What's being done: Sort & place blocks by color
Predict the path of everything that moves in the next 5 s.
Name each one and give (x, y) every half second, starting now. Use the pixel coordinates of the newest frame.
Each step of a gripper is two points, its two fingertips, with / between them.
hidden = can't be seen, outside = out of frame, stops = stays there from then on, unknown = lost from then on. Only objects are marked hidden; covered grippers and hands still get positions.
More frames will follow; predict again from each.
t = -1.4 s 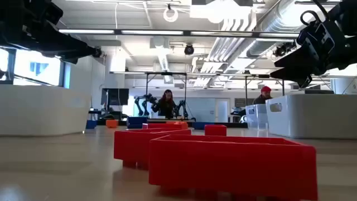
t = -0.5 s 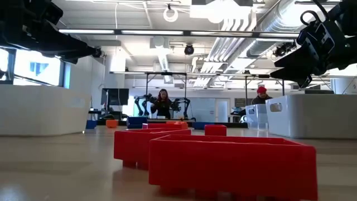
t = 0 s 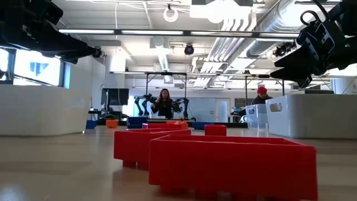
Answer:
robot's right gripper: (274, 65)/(271, 75) (274, 65)/(271, 74) (274, 65)/(271, 74) (274, 65)/(271, 75) (274, 65)/(270, 75) (273, 64)/(271, 76) (275, 43)/(270, 57) (288, 21)/(279, 38) (311, 11)/(299, 31) outside/(347, 42) outside

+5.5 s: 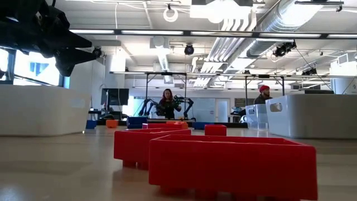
red block: hidden hidden hidden hidden (340, 71) (300, 62) (266, 58) (264, 69) (266, 85) hidden hidden
robot's left gripper: (98, 58)/(94, 48) (98, 58)/(94, 48) (98, 58)/(94, 48) (98, 58)/(94, 48) (98, 58)/(94, 48) (98, 57)/(94, 48) (99, 56)/(95, 49) (101, 46)/(100, 41) (101, 31)/(100, 27) (98, 50)/(100, 48) (98, 52)/(101, 52)
robot's right gripper: outside outside outside outside outside (277, 59)/(278, 58) (254, 59)/(258, 56) (261, 70)/(265, 67) (261, 88)/(265, 86) (261, 104)/(266, 104) (269, 114)/(274, 114)

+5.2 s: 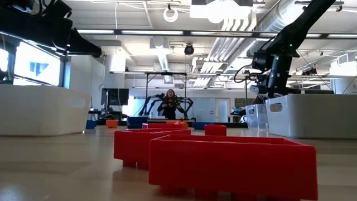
robot's left gripper: (99, 51)/(102, 51) (99, 52)/(102, 52) (100, 60)/(104, 59) (97, 62)/(105, 59) (91, 81)/(101, 77) (85, 95)/(98, 91) (80, 106)/(93, 103) (81, 114)/(95, 111) (83, 120)/(97, 117) (81, 123)/(94, 121) (84, 121)/(91, 121)
robot's right gripper: (267, 114)/(272, 114) (264, 114)/(272, 114) (259, 110)/(269, 111) (242, 92)/(250, 93) (238, 87)/(246, 89) (240, 88)/(248, 90) (238, 88)/(246, 89) stops

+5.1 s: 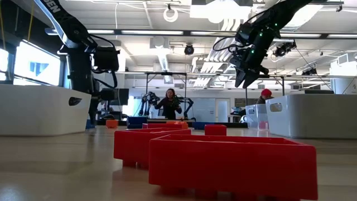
blue block: (89, 124) (92, 112) (96, 92) (83, 82) (65, 75) (42, 82) hidden hidden hidden hidden hidden
robot's left gripper: (84, 121)/(91, 121) (89, 109)/(95, 109) (96, 90)/(100, 89) (80, 82)/(83, 79) (67, 78)/(67, 74) (46, 86)/(43, 83) (43, 96)/(40, 94) (44, 97)/(40, 95) (55, 95)/(49, 92) (69, 77)/(64, 70) (90, 60)/(88, 54)
robot's right gripper: (236, 87)/(243, 88) (231, 85)/(238, 88) (209, 70)/(214, 78) (177, 30)/(181, 43) outside/(167, 0) (174, 3)/(181, 13) (178, 38)/(187, 45) (171, 79)/(181, 84) (169, 96)/(181, 101) (172, 110)/(184, 114) (174, 124)/(187, 126)

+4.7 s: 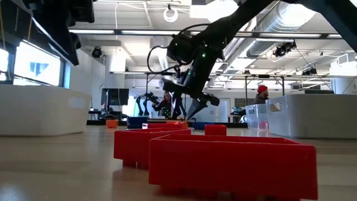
orange block: (181, 126) (181, 126) (190, 113) (198, 100) (223, 84) (251, 75) (286, 84) (314, 94) hidden hidden hidden
robot's left gripper: (81, 65)/(78, 58) (90, 60)/(88, 54) (90, 60)/(88, 54) (90, 60)/(88, 54) (92, 60)/(89, 54) (98, 56)/(96, 49) (110, 46)/(108, 38) (112, 44)/(109, 37) (112, 44)/(109, 37) (117, 41)/(114, 37) (126, 31)/(124, 26)
robot's right gripper: (173, 116)/(185, 119) (175, 128)/(188, 130) (181, 129)/(187, 130) (194, 107)/(200, 107) (222, 86)/(228, 84) (255, 74)/(260, 71) (288, 87)/(294, 82) (309, 100)/(317, 98) (310, 109)/(323, 110) (304, 105)/(319, 106) (274, 73)/(285, 77)

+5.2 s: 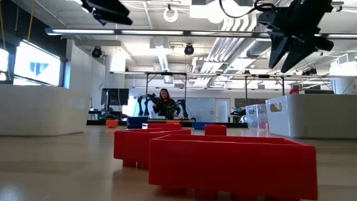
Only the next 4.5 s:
red block: (162, 129) (162, 129) (162, 129) (162, 129) (163, 129) (164, 127) (167, 115) (171, 70) (172, 42) (172, 15)
robot's left gripper: (134, 23)/(132, 16) (151, 56)/(153, 51) (162, 83)/(165, 81) (162, 113)/(165, 114) (157, 133)/(160, 136) (161, 134)/(161, 136) (163, 123)/(162, 123) (169, 77)/(167, 71) (168, 36)/(164, 23) (173, 26)/(170, 13)
robot's right gripper: (270, 68)/(281, 72) (267, 66)/(277, 69) (267, 65)/(277, 69) (266, 65)/(276, 69) (264, 64)/(274, 68) (251, 56)/(261, 62) (235, 37)/(240, 46) (227, 16)/(224, 24) outside/(205, 4) (191, 2)/(184, 7)

